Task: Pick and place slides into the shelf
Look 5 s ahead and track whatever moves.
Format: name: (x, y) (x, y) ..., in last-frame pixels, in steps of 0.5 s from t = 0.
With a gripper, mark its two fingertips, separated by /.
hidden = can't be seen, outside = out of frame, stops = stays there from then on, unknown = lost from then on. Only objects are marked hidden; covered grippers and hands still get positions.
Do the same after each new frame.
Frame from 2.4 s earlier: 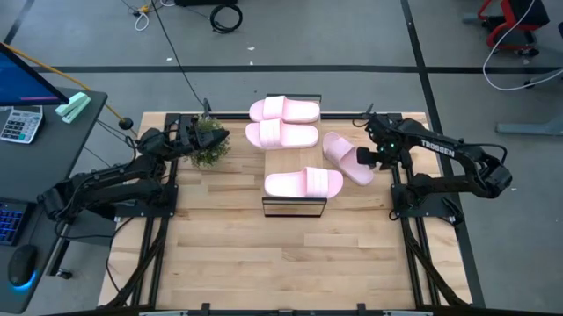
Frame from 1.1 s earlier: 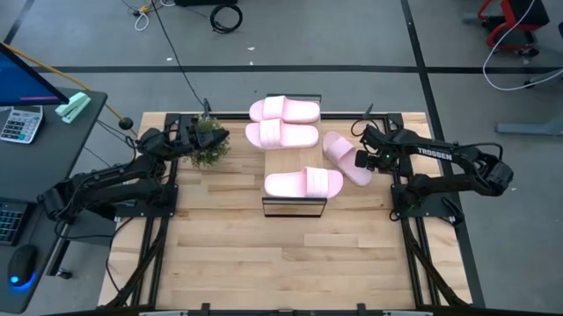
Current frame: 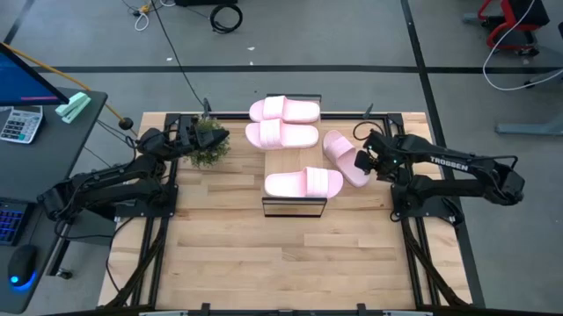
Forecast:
pink slide sandal: (347, 158) (346, 158) (345, 157) (350, 147) (356, 136) (362, 100) (363, 73) (321, 74) (283, 59) (264, 53) (256, 66)
robot's left gripper: (229, 132)/(225, 130) (229, 132)/(225, 130) (229, 132)/(225, 130) (229, 132)/(225, 130) (229, 132)/(225, 130) (229, 132)/(225, 130) (229, 131)/(225, 129) (215, 99)/(210, 98) (229, 87)/(225, 88) (241, 83)/(235, 90) (238, 77)/(232, 83)
robot's right gripper: (366, 174)/(377, 179) (357, 179)/(367, 187) (356, 178)/(364, 185) (361, 177)/(363, 179) (370, 159)/(372, 160) (381, 125)/(382, 127) (366, 114)/(366, 115) (335, 119)/(335, 120) (306, 95)/(306, 96) (289, 94)/(289, 95) (287, 101)/(287, 102)

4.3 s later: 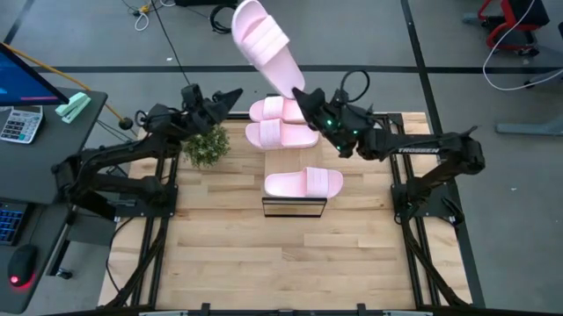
pink slide sandal: (267, 48) (259, 61) (254, 69) (253, 69) (253, 68) (251, 71) (250, 73) (252, 74) (256, 83) (256, 110) (262, 140)
robot's left gripper: (241, 89)/(236, 95) (238, 77)/(232, 83) (239, 78)/(235, 84) (248, 88)/(245, 94) (258, 93)/(257, 96) (258, 93)/(257, 95) (257, 93)/(256, 93) (257, 93)/(257, 93) (257, 96)/(256, 97) (250, 127)/(247, 128) (249, 150)/(246, 150)
robot's right gripper: (294, 89)/(295, 90) (287, 101)/(288, 101) (285, 102)/(286, 103) (285, 102)/(286, 102) (284, 102)/(285, 102) (283, 105)/(283, 105) (283, 105)/(283, 106) (278, 109)/(282, 111) (284, 114)/(290, 116) (312, 109)/(317, 108) (309, 118)/(310, 115)

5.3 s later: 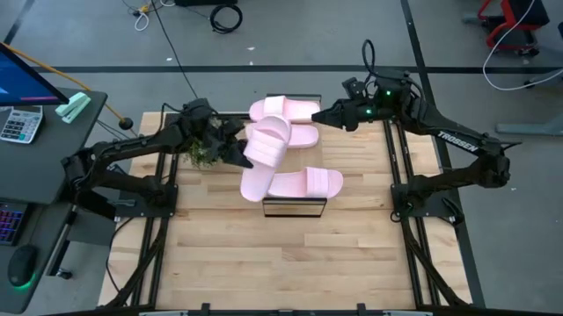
pink slide sandal: (266, 158) (274, 162) (276, 163) (276, 163) (276, 160) (274, 154) (276, 137) (283, 130) (291, 135) (296, 141) (300, 146)
robot's left gripper: (254, 164)/(252, 165) (264, 171)/(262, 172) (265, 171)/(263, 172) (265, 171)/(263, 172) (265, 172)/(263, 173) (263, 162)/(259, 163) (253, 136)/(248, 138) (243, 116)/(240, 118) (241, 104)/(239, 106) (239, 95)/(237, 98) (238, 94)/(237, 97)
robot's right gripper: (312, 119)/(312, 116) (304, 129)/(304, 125) (296, 142)/(295, 137) (291, 139)/(291, 135) (289, 130)/(289, 129) (288, 125)/(289, 124) (291, 111)/(292, 111) (305, 106)/(307, 106) (320, 123)/(322, 124) (325, 129)/(327, 129) (326, 135)/(328, 136)

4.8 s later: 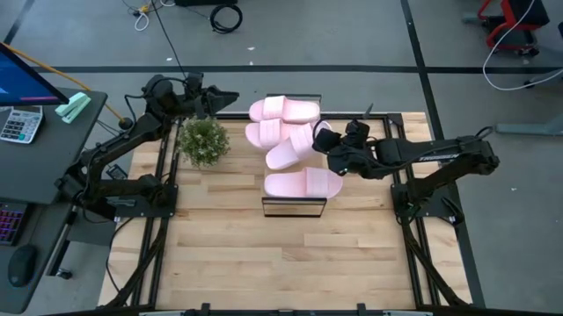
pink slide sandal: (299, 145) (301, 148) (304, 153) (294, 162) stops
robot's left gripper: (239, 94)/(237, 97) (238, 93)/(237, 96) (238, 90)/(236, 93) (237, 89)/(236, 92) (237, 88)/(236, 91) (237, 87)/(236, 90) (237, 88)/(236, 90) (237, 88)/(236, 92) (246, 111)/(245, 115) (253, 134)/(253, 134) (224, 131)/(224, 131)
robot's right gripper: (325, 134)/(327, 134) (329, 139)/(331, 140) (333, 144)/(336, 144) (324, 158)/(326, 159) (324, 160)/(328, 161) (320, 159)/(330, 161) (317, 155)/(329, 156) (333, 148)/(343, 146) (342, 150)/(343, 148) (342, 150)/(342, 150) (336, 156)/(336, 156)

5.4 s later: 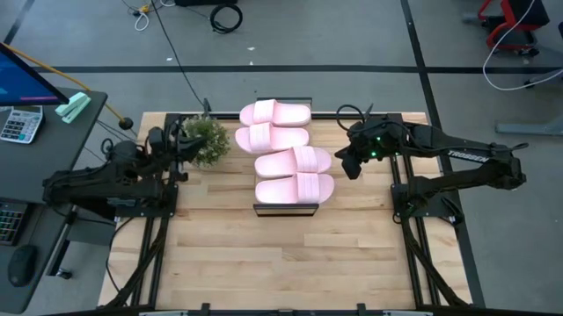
robot's left gripper: (207, 137)/(207, 137) (210, 148)/(210, 148) (196, 149)/(196, 149) (196, 151)/(196, 151) (199, 156)/(199, 156) (210, 163)/(210, 163) (217, 177)/(217, 177) (219, 186)/(219, 186) stops
robot's right gripper: (335, 155)/(335, 155) (335, 156)/(335, 156) (335, 155)/(335, 155) (336, 153)/(336, 153) (336, 153)/(336, 153) (337, 153)/(337, 153) (337, 154)/(337, 154) (337, 156)/(337, 156) (347, 157)/(347, 157) (345, 168)/(345, 168) (359, 166)/(359, 166)

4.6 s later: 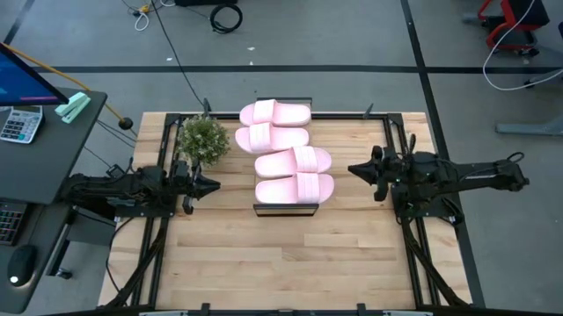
robot's right gripper: (347, 169)/(347, 169) (361, 166)/(361, 166) (360, 170)/(360, 170) (355, 175)/(355, 175) (350, 180)/(350, 180) (350, 185)/(350, 185) stops

